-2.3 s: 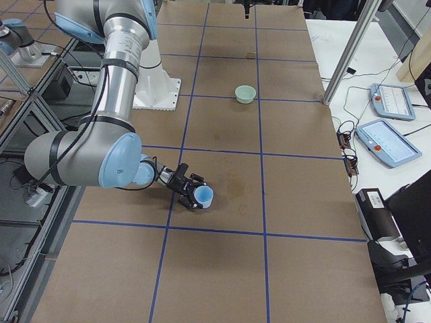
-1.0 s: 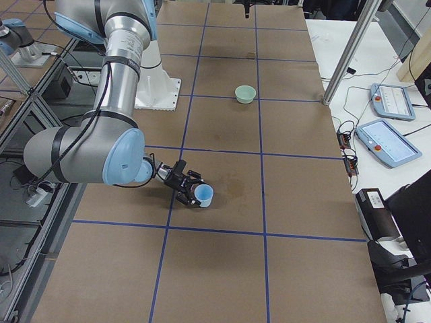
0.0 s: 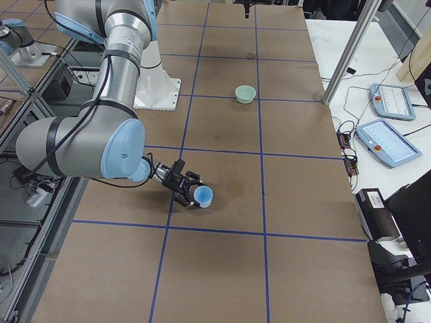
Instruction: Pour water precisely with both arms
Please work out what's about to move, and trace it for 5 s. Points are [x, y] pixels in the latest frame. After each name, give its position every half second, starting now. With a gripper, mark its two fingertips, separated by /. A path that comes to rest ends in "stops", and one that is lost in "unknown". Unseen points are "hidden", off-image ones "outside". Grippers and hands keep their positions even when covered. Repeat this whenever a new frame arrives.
light green bowl: [245, 94] [245, 94] [245, 94] [245, 94] [245, 94] [245, 94] [245, 94] [245, 94] [245, 94] [245, 94] [249, 82]
robot's left gripper: [246, 11]/[246, 18] [246, 11]/[246, 19] [246, 11]/[246, 19] [249, 11]/[250, 19] [247, 26]/[250, 31] [244, 49]/[249, 55] [249, 71]/[254, 77] [247, 78]/[251, 84] [243, 81]/[247, 88] [242, 86]/[244, 90] [243, 90]/[243, 91]
robot's right gripper: [207, 189]/[200, 205] [207, 185]/[200, 201] [207, 176]/[201, 193] [215, 162]/[207, 177] [224, 153]/[217, 167] [235, 149]/[229, 161] [246, 145]/[243, 156] [261, 153]/[262, 168] [267, 163]/[270, 180] [265, 171]/[269, 191] [264, 176]/[267, 197]

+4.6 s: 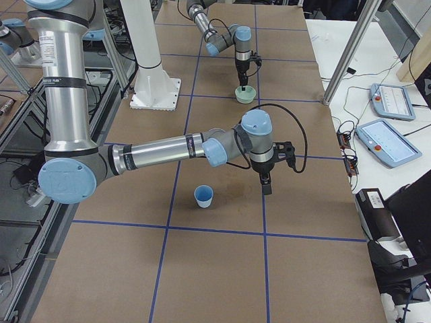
light green bowl: [245, 94] [251, 77] [256, 60] [257, 44] [242, 32] [235, 32] [228, 34] [225, 37] [222, 39] stops
robot's left gripper: [242, 87]/[244, 91] [244, 89]/[245, 89] [258, 68]/[258, 68] [254, 38]/[255, 39] [241, 28]/[241, 28] [233, 25]/[233, 25] [228, 30]/[228, 30] [223, 35]/[223, 35] [221, 36]/[221, 36] stops
robot's right gripper: [264, 173]/[268, 193] [263, 177]/[266, 198] [259, 180]/[260, 201] [252, 185]/[251, 206] stops

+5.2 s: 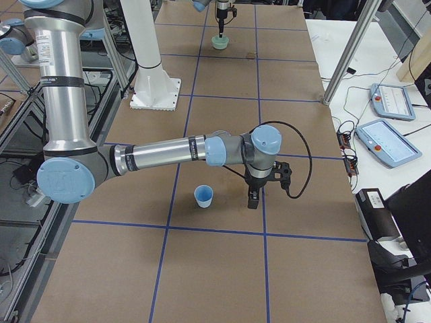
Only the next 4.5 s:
robot's left gripper: [221, 36]/[221, 38] [223, 32]/[223, 37] [239, 17]/[237, 23] outside/[248, 6] outside outside/[247, 0] stops
robot's right gripper: [251, 185]/[250, 206] [250, 185]/[250, 206] [253, 183]/[254, 204] [257, 183]/[258, 204] [247, 190]/[249, 212] [244, 192]/[243, 214] [245, 191]/[243, 213] [233, 199]/[229, 222] [230, 198]/[227, 221] [230, 197]/[227, 220]

